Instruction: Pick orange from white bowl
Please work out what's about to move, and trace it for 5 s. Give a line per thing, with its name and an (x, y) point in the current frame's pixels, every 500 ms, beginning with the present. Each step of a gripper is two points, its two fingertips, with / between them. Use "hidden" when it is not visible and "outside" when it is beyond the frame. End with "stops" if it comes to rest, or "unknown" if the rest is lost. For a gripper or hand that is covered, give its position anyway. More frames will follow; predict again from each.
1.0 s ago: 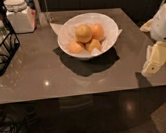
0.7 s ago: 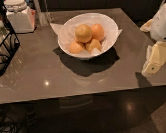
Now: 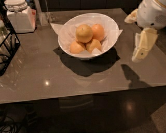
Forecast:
yellowish orange: (84, 34) (84, 34) (84, 34) (84, 34) (84, 34) (83, 33) (82, 32) (82, 31) (83, 29) (88, 27) (94, 30)
robot gripper: (135, 60)/(126, 21) (119, 46)/(106, 13) (109, 37)/(98, 5) (100, 40)/(90, 12) (92, 44)/(83, 19) (87, 45)/(79, 23) (83, 43)/(79, 23) (82, 41)/(80, 22) (82, 39)/(80, 20) (86, 38)/(85, 18) (90, 41)/(92, 20)

